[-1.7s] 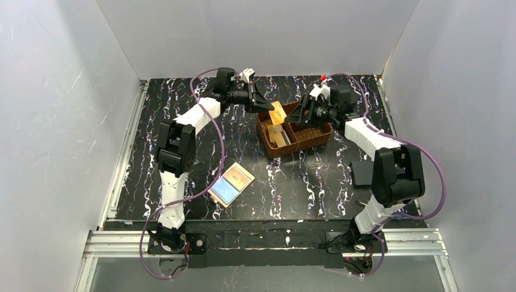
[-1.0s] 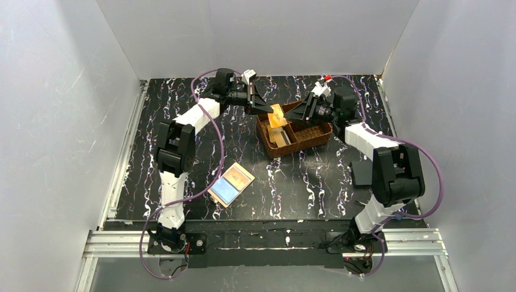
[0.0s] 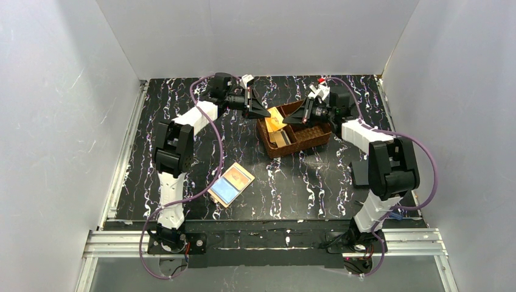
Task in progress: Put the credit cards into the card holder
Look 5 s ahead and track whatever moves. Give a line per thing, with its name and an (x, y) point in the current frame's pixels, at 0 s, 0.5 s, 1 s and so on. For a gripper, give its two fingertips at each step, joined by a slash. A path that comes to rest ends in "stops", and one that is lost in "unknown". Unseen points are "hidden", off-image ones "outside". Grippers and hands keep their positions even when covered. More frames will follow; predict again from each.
robot's right gripper: (284, 120)/(284, 120) (286, 123)/(289, 124) (284, 118)/(288, 120) (280, 120)/(283, 122) (280, 123)/(283, 125) (279, 123)/(284, 124) (277, 123)/(283, 124) (275, 125)/(282, 125) (274, 126)/(282, 126) stops

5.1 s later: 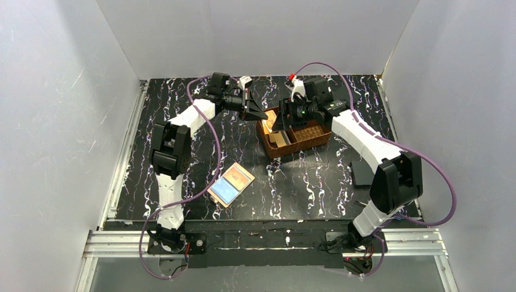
orange credit card: (270, 122) (272, 122) (274, 121) (275, 119) (275, 119) (275, 119) (275, 125) (276, 129) (277, 130) (282, 124) (291, 121)
robot's left gripper: (268, 118)/(268, 118) (269, 120)/(269, 119) (271, 117)/(272, 116) (271, 115)/(272, 114) (272, 114)/(273, 114) (272, 116)/(272, 115) (273, 122)/(274, 122) (273, 125)/(274, 124) (267, 123)/(273, 117) (267, 125)/(274, 120) (271, 133)/(281, 128)
robot's right gripper: (272, 129)/(282, 127) (271, 128)/(282, 127) (282, 124)/(284, 126) (282, 122)/(282, 123) (280, 122)/(280, 124) (280, 124)/(280, 124) (282, 130)/(282, 130) (282, 132)/(282, 132) (284, 132)/(284, 132) (290, 123)/(290, 123) (300, 124)/(300, 124)

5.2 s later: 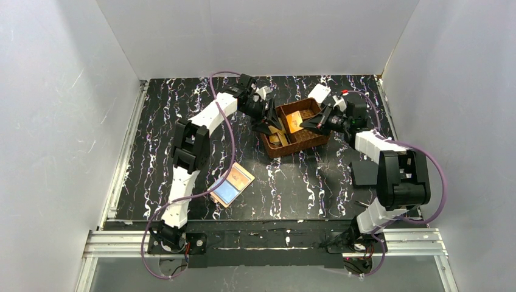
orange credit card: (295, 122) (295, 124) (255, 141) (247, 136) (244, 133) (242, 129) (236, 139) (229, 152) (225, 170) (226, 185) (226, 188)
robot's left gripper: (271, 133)/(281, 129) (258, 130)/(270, 126) (230, 156)/(237, 147) (232, 138)/(234, 131) (238, 134)/(239, 130) (231, 132)/(234, 125) (234, 133)/(237, 126) (228, 140)/(229, 140) (225, 182)/(225, 182) (225, 184)/(226, 184) (225, 189)/(225, 189)
robot's right gripper: (301, 124)/(301, 124) (303, 128)/(303, 128) (259, 154)/(259, 154) (254, 136)/(254, 136) (250, 132)/(250, 132) (249, 133)/(249, 133) (248, 133)/(248, 133) (242, 139)/(244, 141) (243, 178)/(243, 178) stops

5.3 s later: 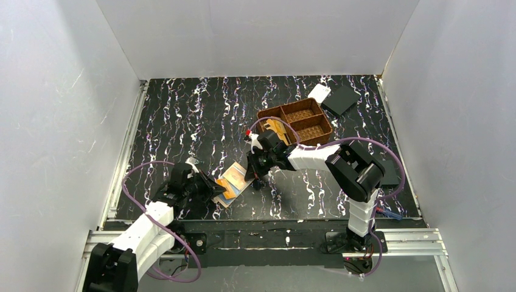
orange credit card: (227, 189) (227, 189) (227, 189) (228, 190) (228, 190) (228, 190) (227, 187) (227, 185) (227, 183) (227, 181) (229, 177)
robot's left gripper: (225, 189)/(225, 188) (226, 188)/(226, 187) (226, 189)/(227, 188) (227, 190)/(227, 189) (227, 191)/(227, 190) (227, 190)/(227, 190) (226, 187)/(226, 186) (226, 185)/(226, 185) (225, 184)/(225, 184) (224, 182)/(224, 182) (226, 178)/(227, 178)

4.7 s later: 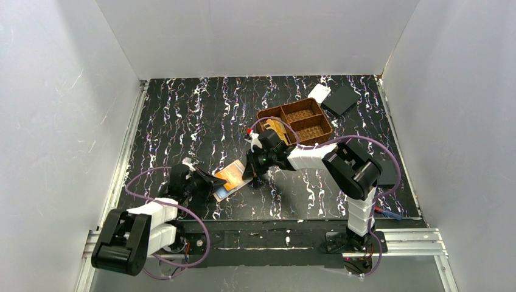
orange credit card: (227, 180) (230, 176) (232, 177) (233, 180) (230, 183) (226, 185) (222, 188) (221, 189) (219, 190) (222, 189) (226, 188)
open tan and blue card holder: (229, 181) (232, 176) (231, 179) (230, 182) (226, 185) (222, 187) (218, 189) stops
robot's left gripper: (225, 181)/(225, 180) (230, 176)/(230, 176) (232, 177)/(233, 177) (235, 179)/(236, 178) (222, 186)/(233, 175) (214, 189)/(226, 180) (212, 189)/(222, 182) (213, 191)/(225, 183) (211, 192)/(225, 182) (214, 191)/(225, 182) (222, 188)/(233, 178)
robot's right gripper: (243, 178)/(243, 178) (245, 177)/(245, 177) (247, 171)/(253, 169) (247, 169)/(248, 169) (245, 171)/(245, 171) (243, 174)/(243, 174) (242, 176)/(242, 176) (240, 178)/(240, 178) (239, 178)/(239, 178) (238, 180)/(238, 180) (237, 182)/(237, 182)

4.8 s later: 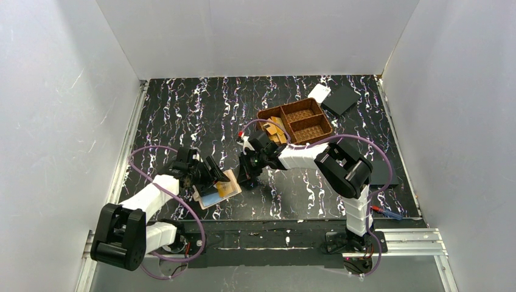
golden orange credit card: (276, 129) (276, 129) (276, 129) (277, 132) (280, 137) (281, 137) (281, 137) (279, 138) (278, 138) (276, 138) (268, 144)
robot's left gripper: (218, 189)/(229, 180) (222, 188)/(234, 177) (221, 183)/(235, 173) (216, 182)/(233, 172) (220, 176)/(237, 166) (222, 175)/(238, 166) (222, 174)/(238, 164) stops
robot's right gripper: (237, 182)/(237, 182) (237, 182)/(237, 182) (238, 182)/(238, 182) (248, 143)/(257, 140) (269, 134)/(279, 124) (268, 132)/(275, 122) (269, 135)/(275, 125) (267, 136)/(273, 126) (269, 131)/(271, 127) (273, 124)/(273, 124) (279, 118)/(279, 118)

